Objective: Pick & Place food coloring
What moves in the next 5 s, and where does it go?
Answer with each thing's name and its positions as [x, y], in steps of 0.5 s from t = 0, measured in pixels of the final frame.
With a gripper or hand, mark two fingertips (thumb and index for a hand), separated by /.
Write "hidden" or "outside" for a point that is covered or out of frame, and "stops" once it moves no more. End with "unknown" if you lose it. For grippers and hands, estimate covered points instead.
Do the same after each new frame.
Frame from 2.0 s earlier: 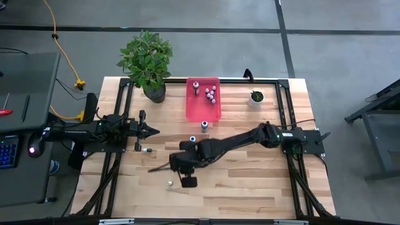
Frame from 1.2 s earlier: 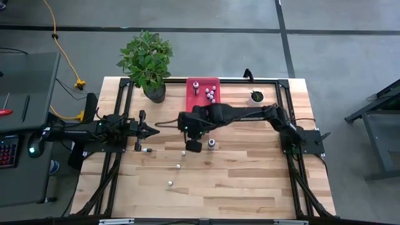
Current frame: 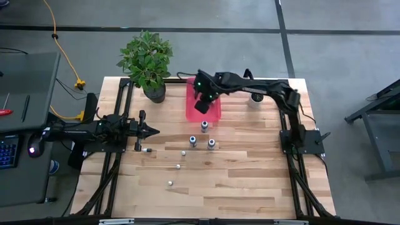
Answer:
hand on the left: outside [203, 221]/[205, 212] [204, 217]/[205, 207] [204, 215]/[205, 206] [204, 213]/[205, 204] [203, 212]/[205, 204] [202, 211]/[205, 203] [203, 211]/[205, 203] [205, 215]/[205, 206] outside outside
robot's right gripper: [203, 99]/[204, 98] [204, 93]/[204, 92] [205, 92]/[205, 91] [206, 93]/[206, 92] [204, 93]/[204, 92] [204, 94]/[205, 92] [206, 96]/[206, 94] [206, 97]/[206, 95] [207, 95]/[208, 93] [202, 99]/[203, 92] [200, 129]/[198, 119]

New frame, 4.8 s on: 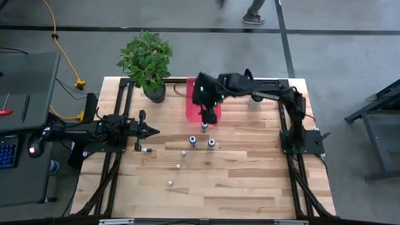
robot's right gripper: [199, 114]/[199, 104] [195, 140]/[194, 129] [183, 159]/[181, 149] [186, 160]/[184, 151] [184, 157]/[183, 148] [185, 155]/[184, 146] [183, 156]/[183, 147] [183, 158]/[183, 151] [183, 156]/[183, 152] [183, 155]/[183, 153] [178, 143]/[178, 141]

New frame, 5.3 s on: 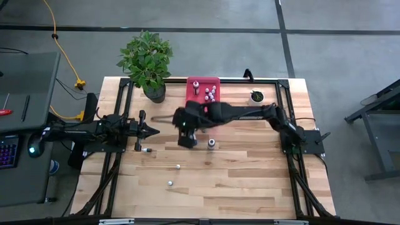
hand on the left: outside outside [199, 224]/[203, 223] [207, 212]/[209, 205] [208, 202]/[210, 198] [206, 198]/[208, 194] [208, 196]/[209, 193] [209, 195]/[211, 192] [213, 200]/[215, 196] [216, 207]/[218, 201] outside
robot's right gripper: [180, 127]/[180, 126] [198, 99]/[198, 97] [206, 86]/[207, 85] [207, 84]/[208, 83] [208, 82]/[209, 81] [208, 84]/[209, 83] [209, 87]/[210, 86] [208, 86]/[210, 85] [207, 84]/[212, 81] [203, 83]/[209, 78] [199, 107]/[203, 100]

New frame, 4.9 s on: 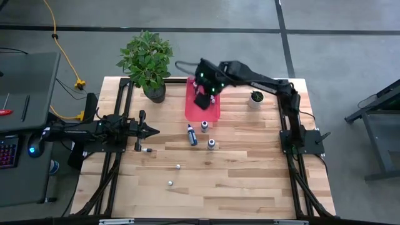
robot's right gripper: [199, 100]/[204, 93] [195, 139]/[200, 131] [174, 151]/[182, 147] [183, 128]/[191, 126] [187, 128]/[195, 124] [188, 129]/[196, 126] [185, 131]/[193, 128] [188, 130]/[196, 127] [189, 130]/[197, 126] [185, 129]/[193, 125] [195, 119]/[204, 115]

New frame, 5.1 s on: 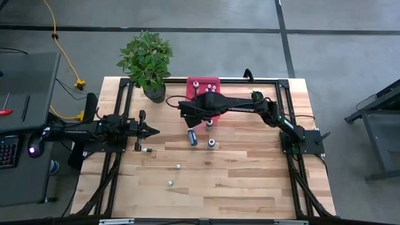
robot's right gripper: [201, 117]/[209, 113] [208, 120]/[217, 116] [205, 124]/[214, 120] [206, 125]/[213, 121] [207, 124]/[212, 122] [208, 124]/[212, 122] [206, 123]/[210, 121] [201, 118]/[205, 116] [198, 106]/[202, 104] [204, 94]/[209, 92] [209, 100]/[213, 97]

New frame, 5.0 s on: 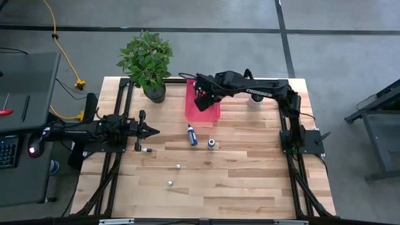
robot's right gripper: [209, 100]/[213, 97] [214, 103]/[217, 100] [214, 104]/[216, 100] [214, 104]/[216, 101] [215, 104]/[217, 100] [216, 104]/[218, 100] [215, 105]/[218, 101] [214, 107]/[218, 100] [213, 104]/[218, 95] [210, 110]/[214, 98] [208, 150]/[210, 138]

